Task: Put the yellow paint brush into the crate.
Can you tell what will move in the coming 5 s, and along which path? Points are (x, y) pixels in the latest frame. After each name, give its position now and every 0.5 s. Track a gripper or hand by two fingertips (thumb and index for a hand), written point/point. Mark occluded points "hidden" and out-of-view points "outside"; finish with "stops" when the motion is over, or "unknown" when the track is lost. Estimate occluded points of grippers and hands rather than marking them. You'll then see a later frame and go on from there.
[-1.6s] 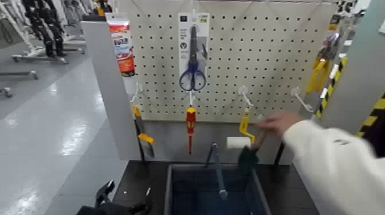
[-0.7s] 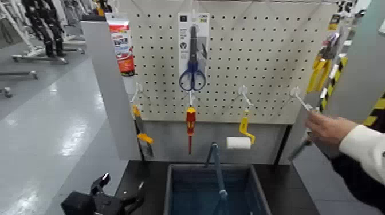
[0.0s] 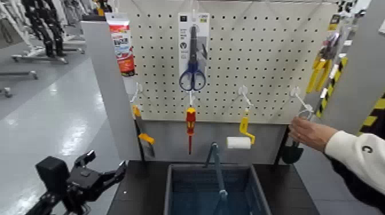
yellow and gray paint brush: (144, 133) (142, 134) (140, 134) (139, 134) (143, 134) (141, 135) (140, 135) (143, 134) (145, 134) (148, 134) (157, 132)
green trowel with wooden handle: (295, 144) (303, 149) (310, 155) (310, 154) (288, 135) (299, 149) (293, 142) stops
human hand: (301, 122)/(294, 119) (306, 120)/(295, 118) (311, 118)/(296, 118) (319, 121)/(300, 123) (330, 137)/(308, 141) (313, 132)/(301, 135) (333, 152)/(323, 160) outside outside outside outside
robot's left gripper: (95, 156)/(125, 165) (95, 142)/(121, 153) (105, 134)/(127, 146) (114, 127)/(134, 140) (124, 122)/(141, 135) (132, 118)/(149, 131) (143, 120)/(151, 126) (147, 121)/(148, 122) (149, 121)/(150, 122) (153, 121)/(153, 121) (157, 119)/(158, 119)

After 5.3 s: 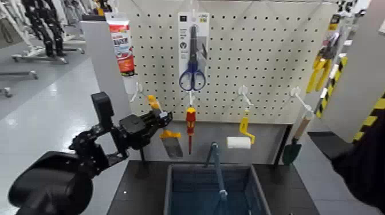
yellow and gray paint brush: (167, 129) (180, 136) (189, 156) (196, 169) (204, 181) (202, 188) (193, 188) (189, 188) stops
robot's left gripper: (168, 114)/(169, 115) (179, 119)/(180, 120) (186, 138)/(187, 138) (196, 153)/(196, 153) (204, 166)/(206, 167) (201, 167)/(214, 171) (186, 157)/(207, 164) (180, 147)/(205, 158) (165, 141)/(193, 155) (142, 155)/(173, 165) (128, 167)/(161, 175)

